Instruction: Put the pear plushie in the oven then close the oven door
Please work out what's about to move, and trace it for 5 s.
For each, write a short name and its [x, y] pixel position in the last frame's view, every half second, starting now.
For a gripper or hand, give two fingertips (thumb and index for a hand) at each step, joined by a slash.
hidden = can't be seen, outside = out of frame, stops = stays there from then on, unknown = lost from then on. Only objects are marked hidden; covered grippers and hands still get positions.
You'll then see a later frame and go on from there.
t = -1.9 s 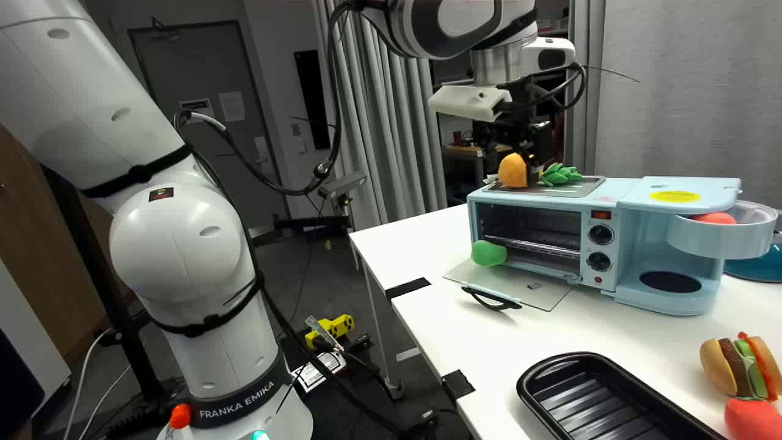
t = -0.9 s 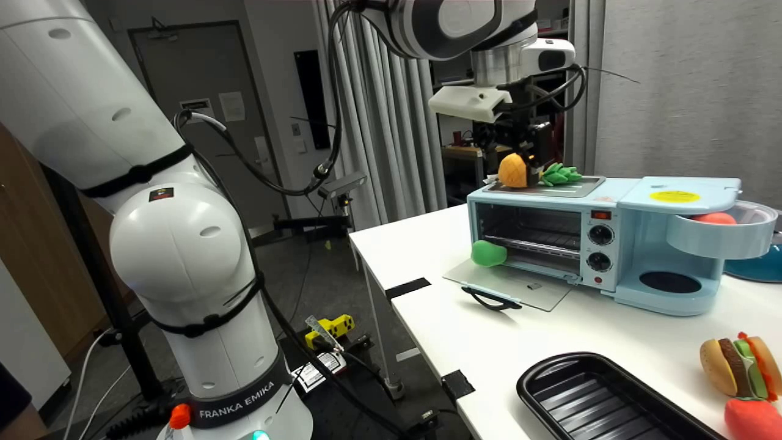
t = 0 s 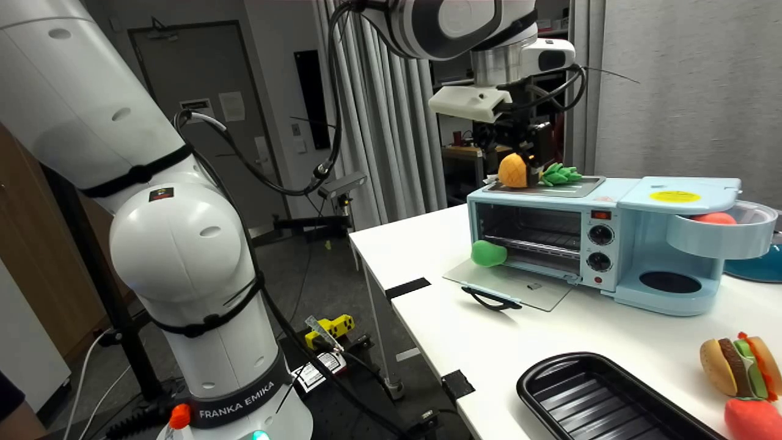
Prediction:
human hand on the left: outside outside outside [5, 176]/[28, 171] [14, 182]/[46, 172] [21, 168]/[58, 165] [29, 158]/[69, 159] [38, 154]/[76, 150] [42, 152]/[75, 146] [40, 156]/[71, 151] [28, 165]/[64, 152]
human hand on the right: outside outside outside [17, 359]/[32, 366] [25, 359]/[40, 365] [25, 356]/[40, 362] [26, 352]/[41, 358] [30, 348]/[47, 355] [35, 347]/[53, 353] [38, 346]/[56, 352] [43, 343]/[59, 350]
gripper: [532, 183]/[494, 170] [532, 183]/[494, 170] [535, 186]/[497, 174] [539, 229]/[504, 213] [525, 255]/[492, 238] [506, 264]/[477, 246] [492, 267]/[463, 249] [486, 269]/[457, 252] [488, 266]/[457, 251] [491, 265]/[464, 254] [486, 262]/[476, 259]

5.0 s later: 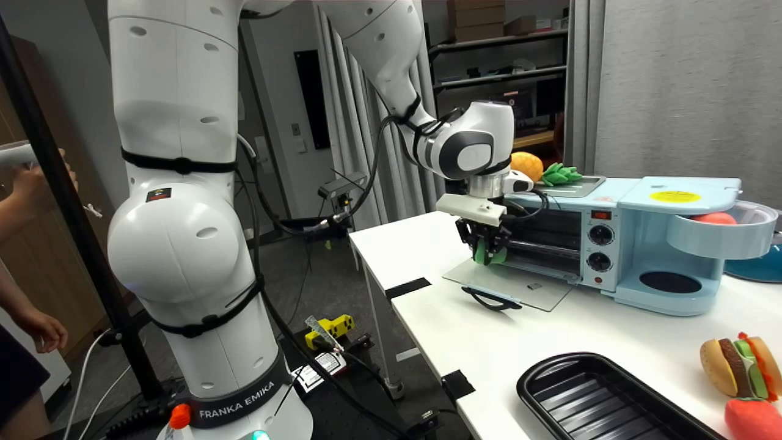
green pear plushie: [490, 253] [493, 253] [496, 244] [500, 226] [501, 224] [505, 223] [511, 224] stops
human hand on the left: [28, 165]/[64, 152] [6, 152]/[22, 150] [1, 138]/[11, 136] [4, 151]/[13, 152] [19, 147]/[31, 164] [23, 142]/[35, 167] [10, 142]/[21, 153] [1, 147]/[15, 143] [4, 168]/[30, 164] [7, 191]/[35, 187] [13, 212]/[44, 205]
human hand on the right: [43, 343]/[59, 350] [39, 349]/[56, 356] [36, 348]/[54, 354] [35, 343]/[52, 349] [35, 340]/[51, 346] [34, 342]/[50, 348] [33, 348]/[49, 355] stops
gripper: [486, 262]/[476, 259] [489, 262]/[483, 261] [491, 252]/[484, 251] [498, 232]/[492, 232] [501, 231]/[493, 231] [506, 236]/[479, 233] [519, 241]/[484, 237] [520, 257]/[484, 251] [507, 266]/[472, 257] [504, 283]/[471, 271] [498, 297]/[466, 283]

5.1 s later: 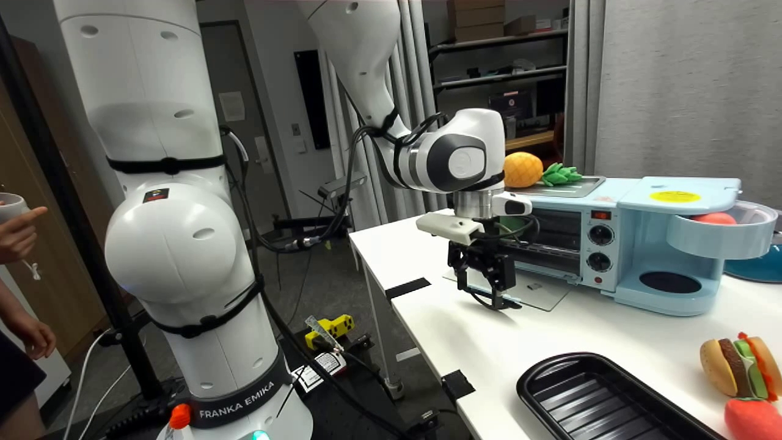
glass oven door: [508, 284] [508, 284] [508, 284] [506, 281] [503, 270] [502, 255] [513, 235] [517, 230] stops
human hand on the left: [15, 218]/[46, 209] [22, 220]/[56, 203] [19, 205]/[49, 189] [9, 171]/[27, 161] [1, 144]/[10, 142] [0, 135]/[6, 139] outside outside outside outside outside
human hand on the right: [31, 350]/[46, 357] [32, 345]/[49, 351] [33, 343]/[50, 350] [37, 342]/[54, 348] [43, 340]/[59, 346] [49, 339]/[64, 344] [54, 338]/[69, 343] [54, 337]/[69, 343] [48, 340]/[64, 345] [39, 344]/[57, 348] [32, 349]/[48, 353]
gripper: [495, 303]/[463, 288] [493, 310]/[461, 294] [500, 311]/[468, 295] [501, 308]/[468, 293] [495, 287]/[462, 276] [492, 265]/[458, 257] [494, 222]/[460, 220] [488, 201]/[455, 203] [489, 195]/[455, 198] [491, 181]/[458, 185] [492, 165]/[458, 171]

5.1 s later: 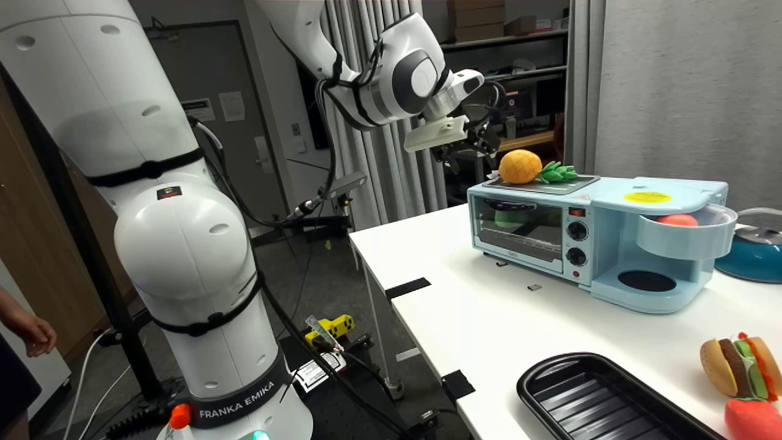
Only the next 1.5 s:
human hand on the right: [31, 350]/[46, 354] [35, 354]/[50, 358] [36, 356]/[49, 363] [20, 357]/[32, 364]

